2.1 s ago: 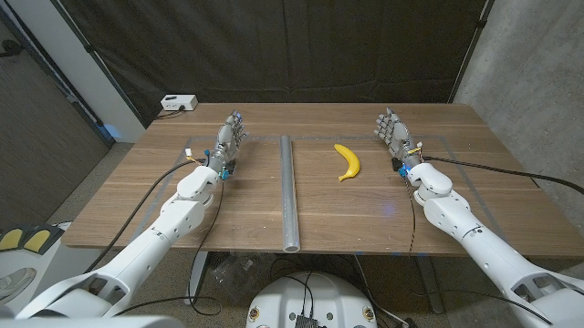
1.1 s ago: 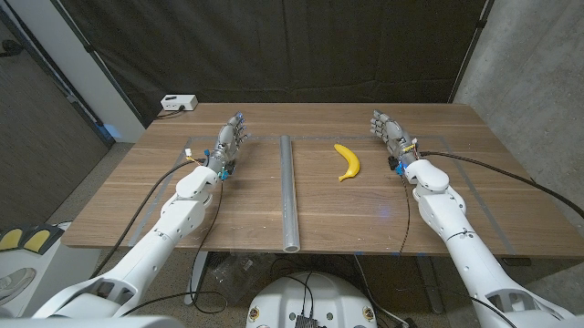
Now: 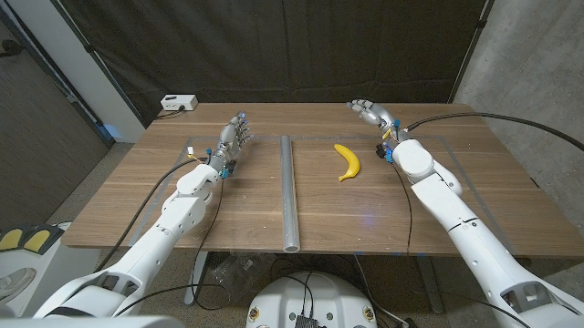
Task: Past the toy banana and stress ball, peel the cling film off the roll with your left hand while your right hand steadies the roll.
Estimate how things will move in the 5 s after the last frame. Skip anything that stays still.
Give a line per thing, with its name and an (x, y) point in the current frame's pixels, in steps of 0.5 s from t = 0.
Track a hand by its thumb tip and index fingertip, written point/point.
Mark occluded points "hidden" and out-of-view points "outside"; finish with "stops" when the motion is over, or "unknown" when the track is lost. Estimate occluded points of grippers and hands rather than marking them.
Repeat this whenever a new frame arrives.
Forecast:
left robot hand: (243, 115)/(241, 112) (243, 115)/(242, 112) (242, 114)/(241, 111) (241, 112)/(241, 110) (244, 111)/(244, 111) (245, 110)/(247, 111) (244, 108)/(247, 111) (237, 108)/(240, 111) (231, 107)/(234, 111) (226, 106)/(231, 111) (224, 105)/(229, 111)
right robot hand: (349, 105)/(353, 101) (335, 107)/(341, 100) (323, 109)/(329, 102) (310, 117)/(318, 110) (303, 129)/(312, 121) (297, 140)/(308, 131) (290, 144)/(303, 136) (282, 146)/(296, 139) (274, 149)/(290, 143) (269, 155)/(287, 149) (266, 162)/(287, 155)

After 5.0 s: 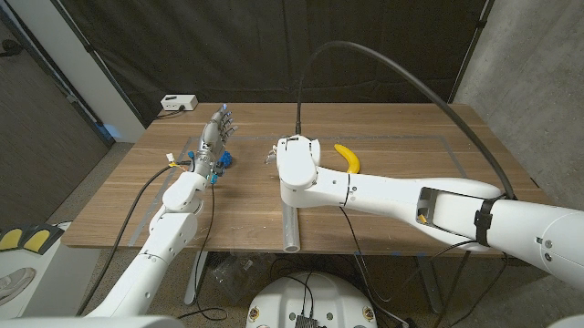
roll of clear cling film: (289, 192) (291, 191) (292, 191) (306, 186) (306, 185) (306, 183) (306, 181) (309, 170) (315, 159) (318, 151) (323, 140)
left robot hand: (224, 105)/(229, 111) (224, 103)/(228, 109) (223, 102)/(226, 108) (222, 101)/(226, 108) (223, 101)/(226, 107) (224, 100)/(228, 106) (225, 100)/(229, 106) (228, 99)/(231, 105) (232, 99)/(235, 104) (236, 97)/(238, 102) (242, 95)/(245, 99)
right robot hand: (266, 162)/(287, 155) (273, 170)/(297, 161) (276, 173)/(296, 162) (281, 174)/(297, 164) (283, 173)/(298, 163) (284, 170)/(298, 160) (286, 164)/(299, 154) (291, 150)/(306, 138) (302, 143)/(316, 127) (308, 136)/(323, 120) (314, 127)/(328, 113)

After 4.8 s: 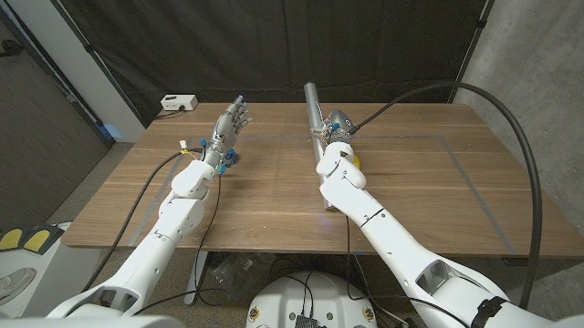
roll of clear cling film: (320, 146) (327, 130) (333, 116) (337, 101) (339, 88) (337, 80) (329, 78) (321, 81) (319, 84) (321, 92) (328, 103)
left robot hand: (241, 97)/(243, 100) (244, 94)/(247, 97) (253, 94)/(244, 87) (261, 89)/(247, 76) (268, 84)/(248, 67) (270, 77)/(244, 59) (276, 71)/(243, 52) (284, 69)/(256, 44) (289, 70)/(283, 50) (301, 72)/(301, 63) (305, 80)/(307, 76)
right robot hand: (311, 131)/(326, 117) (318, 120)/(332, 107) (324, 110)/(339, 96) (328, 100)/(343, 85) (331, 92)/(347, 75) (328, 88)/(344, 68) (319, 87)/(336, 66) (311, 89)/(328, 66) (309, 89)/(326, 66) (314, 91)/(329, 75) (327, 92)/(339, 86)

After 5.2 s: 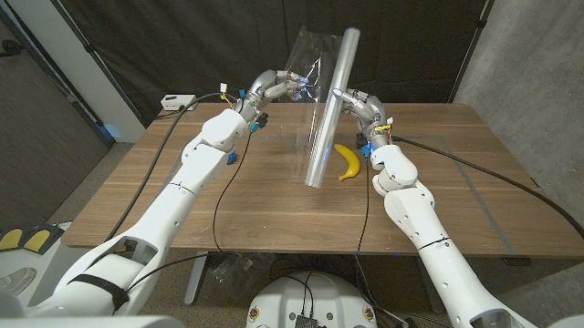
roll of clear cling film: (332, 108) (328, 119) (335, 122) (349, 122) (351, 125) (351, 127) stops
left robot hand: (305, 85)/(307, 80) (304, 91)/(306, 87) (304, 97)/(306, 93) (305, 99)/(307, 95) (307, 98)/(309, 94) (309, 90)/(312, 86) (314, 74)/(316, 69) (318, 60)/(321, 55) (321, 48)/(323, 43) (320, 33)/(322, 28) (316, 19)/(318, 15)
right robot hand: (334, 92)/(345, 90) (336, 99)/(338, 105) (340, 99)/(328, 107) (347, 97)/(320, 105) (348, 98)/(317, 107) (349, 102)/(316, 115) (348, 107)/(315, 122) stops

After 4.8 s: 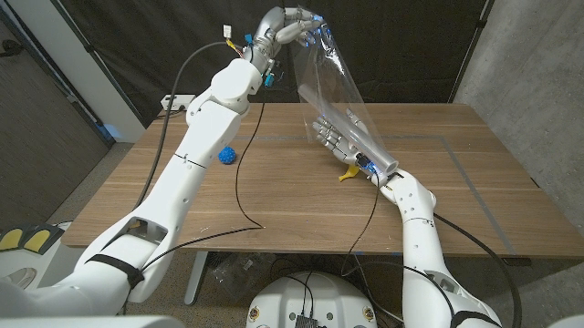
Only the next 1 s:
left robot hand: (319, 24)/(321, 18) (312, 13)/(312, 10) (304, 2)/(304, 2)

